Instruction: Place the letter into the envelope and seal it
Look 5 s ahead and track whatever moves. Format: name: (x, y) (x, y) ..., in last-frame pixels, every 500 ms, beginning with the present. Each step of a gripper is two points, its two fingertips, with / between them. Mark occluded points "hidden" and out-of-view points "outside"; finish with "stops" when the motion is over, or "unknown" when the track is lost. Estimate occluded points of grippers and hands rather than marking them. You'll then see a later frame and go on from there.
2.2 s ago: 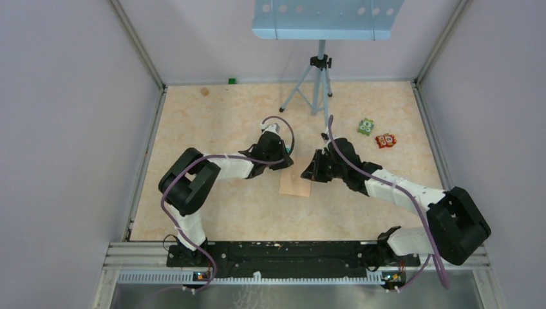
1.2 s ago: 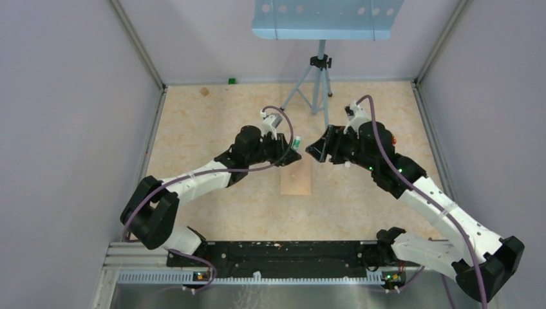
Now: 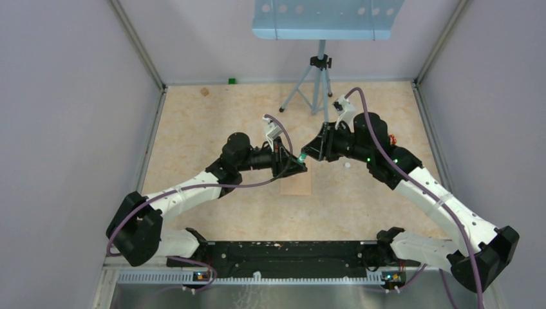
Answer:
robot's left gripper: (306, 165)/(307, 168) (306, 166)/(307, 168) (305, 162)/(308, 170) (307, 164)/(309, 170) (308, 165)/(309, 166) (307, 163)/(310, 166) (301, 157)/(304, 160) (301, 156)/(304, 159) (300, 156)/(303, 159) (299, 160)/(301, 163) (299, 168)/(300, 171)
robot's right gripper: (302, 149)/(308, 148) (301, 150)/(304, 149) (303, 154)/(306, 153) (302, 155)/(304, 155) (300, 155)/(304, 154) (304, 144)/(316, 143) (301, 148)/(310, 147) (298, 148)/(306, 147) (299, 146)/(303, 146) (294, 148)/(297, 146) (292, 157)/(299, 151)

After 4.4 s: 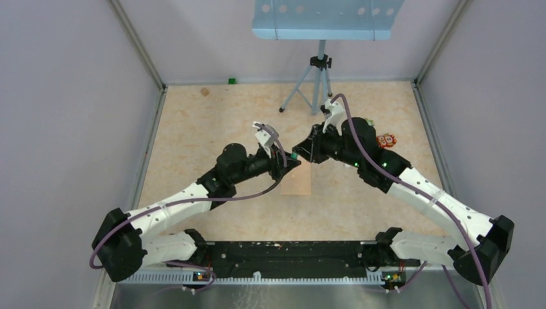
robot's right gripper: (295, 147)/(298, 146) (292, 158)/(296, 154) (298, 150)/(308, 149) (296, 148)/(305, 148) (293, 151)/(298, 150) (294, 149)/(298, 149) (294, 149)/(295, 148) (290, 159)/(297, 149) (294, 150)/(304, 148) stops

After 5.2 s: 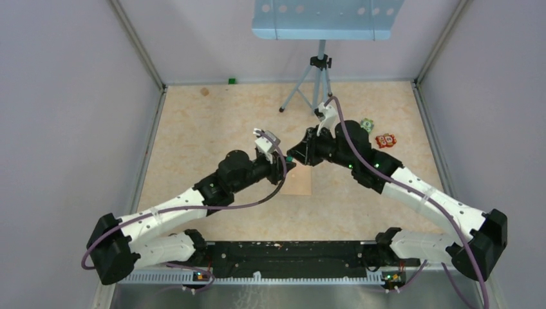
robot's left gripper: (292, 160)/(295, 163) (294, 168)/(296, 171) (295, 163)/(299, 166) (294, 161)/(297, 163) (294, 161)/(297, 163) (295, 163)/(298, 166) (296, 172)/(297, 176) (297, 167)/(300, 170) (292, 162)/(295, 165) stops
robot's right gripper: (289, 151)/(292, 149) (287, 161)/(295, 153) (294, 150)/(303, 148) (292, 150)/(300, 149) (292, 151)/(297, 151) (292, 153)/(294, 152) (287, 163)/(291, 157) (293, 151)/(303, 149) (292, 152)/(300, 151) (291, 153)/(296, 153) (289, 154)/(292, 153)

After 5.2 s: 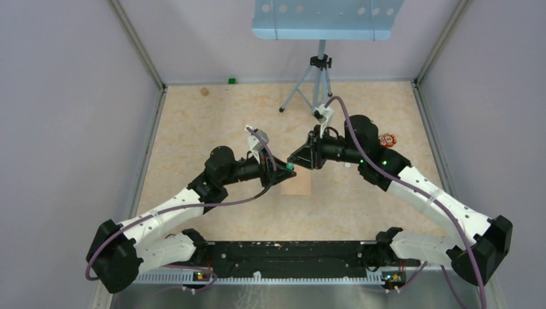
green and white glue stick: (290, 166) (291, 173) (291, 170) (290, 166) (290, 166) (290, 166) (289, 165) (288, 164) (286, 162) (283, 159) (274, 155)
robot's left gripper: (295, 170)/(296, 173) (296, 174)/(297, 177) (294, 172)/(296, 175) (290, 167)/(294, 170) (291, 167)/(294, 169) (291, 167)/(294, 169) (290, 166)/(293, 168) (289, 165)/(292, 167) (295, 173)/(296, 176) (291, 164)/(293, 166) (272, 155)/(275, 155)
robot's right gripper: (288, 158)/(290, 156) (287, 164)/(295, 155) (290, 156)/(300, 153) (290, 155)/(299, 154) (288, 156)/(295, 155) (287, 155)/(293, 155) (288, 155)/(294, 155) (287, 155)/(291, 155) (284, 163)/(286, 161) (287, 157)/(300, 147) (329, 146)/(345, 147)

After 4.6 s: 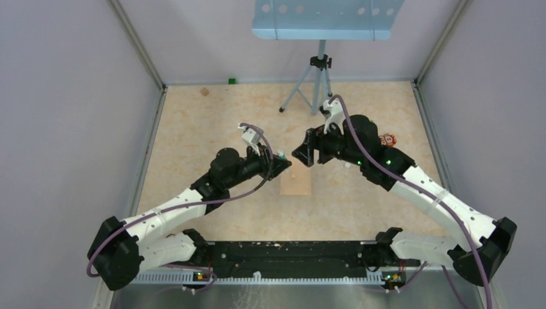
green and white glue stick: (282, 158) (272, 154) (265, 151) (264, 152) (265, 151) (266, 150) (267, 148) (268, 146) (272, 132) (276, 113) (277, 108)
small white glue cap: (347, 165) (347, 165) (347, 165) hidden hidden hidden hidden hidden hidden (304, 118) (298, 114)
robot's left gripper: (288, 160)/(290, 162) (270, 155)/(273, 155) (267, 151)/(270, 151) (267, 151)/(270, 150) (266, 150)/(269, 150) (267, 150)/(270, 149) (268, 150)/(271, 149) (271, 149)/(274, 147) (280, 131)/(280, 129) (283, 111)/(281, 108) (284, 105)/(281, 102)
robot's right gripper: (294, 151)/(309, 144) (334, 151)/(348, 153) (343, 163)/(352, 164) (345, 164)/(352, 165) (345, 165)/(351, 166) (345, 165)/(351, 166) (346, 165)/(350, 165) (343, 158)/(347, 158) (324, 125)/(326, 125) (306, 117)/(307, 117) (300, 111)/(300, 111)

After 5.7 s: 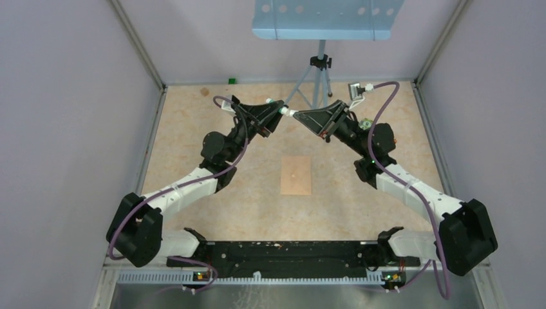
green and white glue stick: (277, 106) (278, 106) (277, 105) (277, 104) (278, 103) (279, 101) (272, 114) (268, 137) (266, 161) (265, 168) (264, 168)
small white glue cap: (291, 113) (291, 113) (290, 112) (289, 112) (290, 110) (290, 108) (280, 123) (272, 146) (268, 169) (265, 176) (264, 176)
robot's left gripper: (286, 104)/(283, 101) (287, 104)/(284, 102) (286, 103)/(285, 100) (286, 104)/(285, 101) (288, 103)/(287, 100) (289, 101)/(289, 99) (275, 110)/(277, 108) (270, 140)/(273, 139) (267, 166)/(271, 166) (263, 169)/(271, 169) (263, 168)/(273, 169)
robot's right gripper: (294, 113)/(294, 112) (293, 113)/(293, 112) (293, 112)/(293, 111) (291, 113)/(292, 112) (290, 111)/(292, 110) (290, 111)/(292, 110) (299, 130)/(313, 128) (310, 151)/(329, 150) (311, 162)/(331, 162) stops

